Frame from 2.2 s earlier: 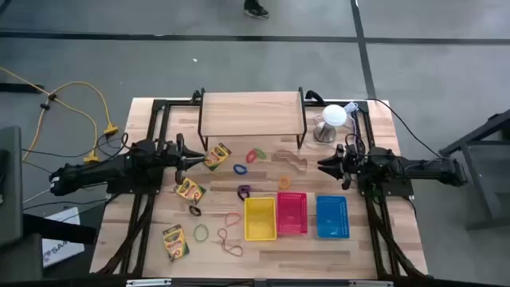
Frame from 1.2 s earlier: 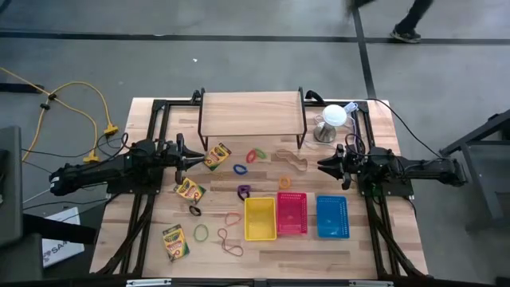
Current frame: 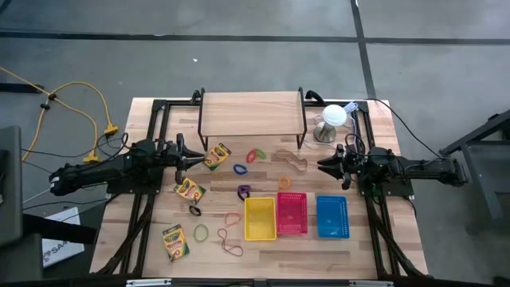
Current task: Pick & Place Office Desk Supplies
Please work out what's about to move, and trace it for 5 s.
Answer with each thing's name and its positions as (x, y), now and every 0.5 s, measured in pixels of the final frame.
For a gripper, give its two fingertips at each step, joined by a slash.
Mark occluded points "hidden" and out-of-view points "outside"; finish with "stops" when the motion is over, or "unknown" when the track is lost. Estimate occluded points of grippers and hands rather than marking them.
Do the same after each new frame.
robot's left gripper: (205, 158)/(205, 162) (205, 159)/(205, 163) (203, 156)/(203, 159) (209, 145)/(209, 149) (228, 148)/(228, 151) (227, 158)/(227, 162) (218, 158)/(219, 161) (210, 164)/(211, 167) (209, 168)/(209, 171) (208, 174)/(208, 177) (206, 171)/(206, 174)

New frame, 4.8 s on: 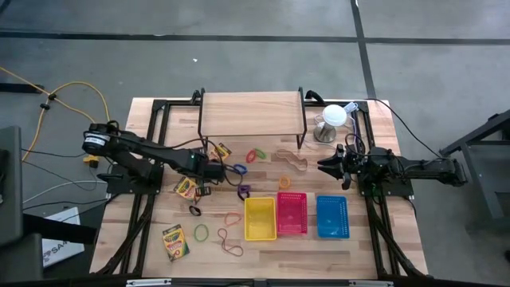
yellow rubber band: (220, 179) (220, 179) (220, 179) (220, 179) (220, 179) (221, 179) (221, 175) (223, 169) (228, 165) (237, 167) (243, 173)
robot's left gripper: (206, 171)/(207, 174) (206, 171)/(207, 174) (207, 169)/(208, 172) (207, 170)/(207, 173) (207, 170)/(207, 172) (206, 172)/(206, 172) (209, 171)/(209, 171) (218, 166)/(218, 166) (222, 163)/(222, 163) (232, 166)/(232, 166) (241, 171)/(241, 171)

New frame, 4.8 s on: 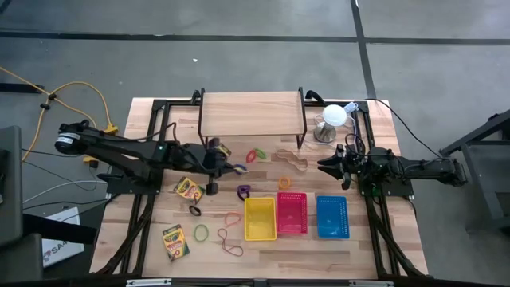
yellow rubber band: (241, 170) (247, 177) (250, 192) (253, 205) (255, 211) (257, 217) (259, 223) stops
robot's left gripper: (238, 169)/(238, 169) (245, 178)/(245, 178) (252, 199)/(252, 199) (254, 202)/(254, 202) (255, 206)/(255, 206) (255, 210)/(255, 211) (256, 210)/(256, 212) (254, 210)/(253, 211) (238, 204)/(238, 206) (226, 201)/(227, 202) (221, 202)/(221, 203)

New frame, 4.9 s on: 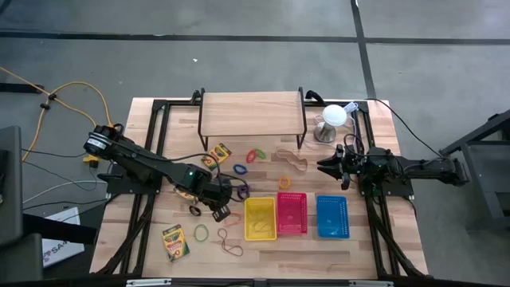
robot's left gripper: (221, 202)/(222, 204) (228, 209)/(229, 210) (228, 212)/(229, 213) (227, 214)/(228, 215) (226, 215)/(227, 216) (226, 215)/(227, 216) (226, 216)/(227, 217) (226, 216)/(226, 216) (227, 214)/(227, 214) (227, 204)/(227, 204) (227, 202)/(227, 202)

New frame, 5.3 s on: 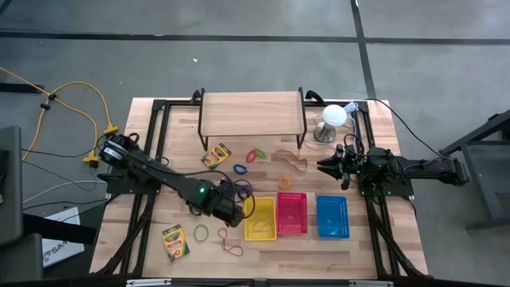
robot's left gripper: (232, 202)/(232, 202) (248, 199)/(248, 199) (257, 203)/(257, 203) (257, 205)/(257, 205) (256, 205)/(257, 206) (256, 204)/(257, 207) (256, 205)/(258, 207) (252, 202)/(254, 205) (239, 205)/(241, 209) (227, 222)/(227, 225) (226, 224)/(225, 228)

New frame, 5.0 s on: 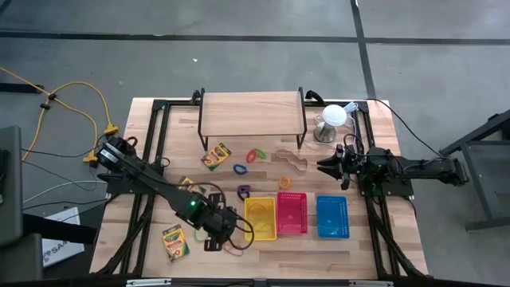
long red rubber band: (229, 243) (229, 243) (229, 243) (229, 243) (229, 243) (229, 243) (229, 243) (229, 242) (229, 239) (230, 231) (233, 223)
robot's left gripper: (226, 224)/(225, 228) (223, 235)/(223, 238) (219, 236)/(219, 240) (222, 234)/(221, 238) (222, 236)/(221, 239) (222, 237)/(221, 239) (221, 238)/(221, 238) (221, 235)/(221, 235) (220, 232)/(220, 232) (223, 224)/(223, 224) (230, 218)/(230, 218)

